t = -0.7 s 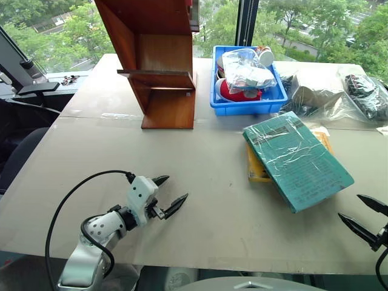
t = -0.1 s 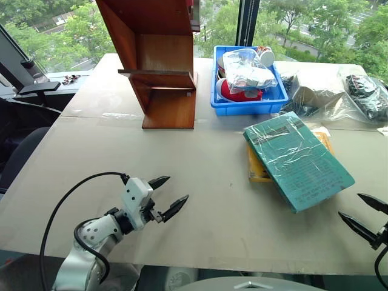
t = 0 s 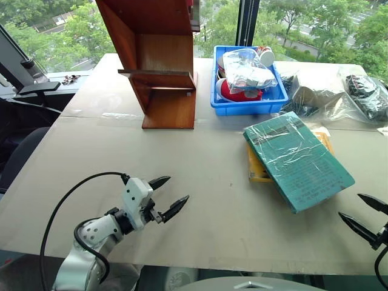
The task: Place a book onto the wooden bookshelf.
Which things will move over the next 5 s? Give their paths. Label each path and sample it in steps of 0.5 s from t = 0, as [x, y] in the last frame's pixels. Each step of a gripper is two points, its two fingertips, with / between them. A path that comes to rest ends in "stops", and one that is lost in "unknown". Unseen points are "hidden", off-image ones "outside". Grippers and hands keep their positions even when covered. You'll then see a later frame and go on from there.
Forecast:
teal plastic-wrapped book: [296, 158] [294, 158] [292, 157] [290, 156] [267, 162] [252, 165] [247, 166] [236, 167] [235, 167] [235, 167] [252, 143]
yellow book: [289, 155] [287, 155] [285, 154] [284, 154] [265, 159] [252, 162] [253, 162] [253, 162] [256, 164] stops
left gripper: [171, 176]/[189, 195] [173, 159]/[185, 184] [175, 142]/[180, 173] [172, 133]/[174, 167] [167, 136]/[170, 170] [162, 141]/[163, 175] [158, 143]/[158, 177] [156, 142]/[155, 176] [171, 155]/[179, 175] [203, 175]/[207, 177] [220, 169]/[224, 168]
right gripper: [357, 194]/[338, 212] [353, 177]/[342, 190] [349, 160]/[345, 168] [336, 149]/[337, 153] [307, 159]/[307, 163] [306, 157]/[304, 160] [298, 158]/[296, 161] [272, 171]/[272, 174] [297, 157]/[289, 169] [325, 164]/[319, 192] [335, 159]/[328, 188]

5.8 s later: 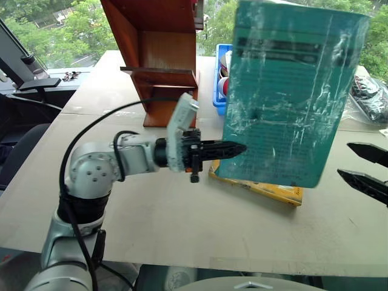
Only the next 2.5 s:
teal plastic-wrapped book: [285, 97] [281, 57] [235, 38] [183, 43] [167, 53] [164, 58]
left gripper: [242, 149]/[247, 148] [227, 73]/[229, 79] [184, 35]/[187, 39] [140, 43]/[144, 48] [123, 49]/[128, 55] [115, 49]/[120, 56]
right gripper: [347, 144]/[336, 170] [363, 113]/[354, 136] [349, 92]/[346, 112] [341, 83]/[333, 102] [336, 82]/[327, 100] [335, 79]/[325, 98]

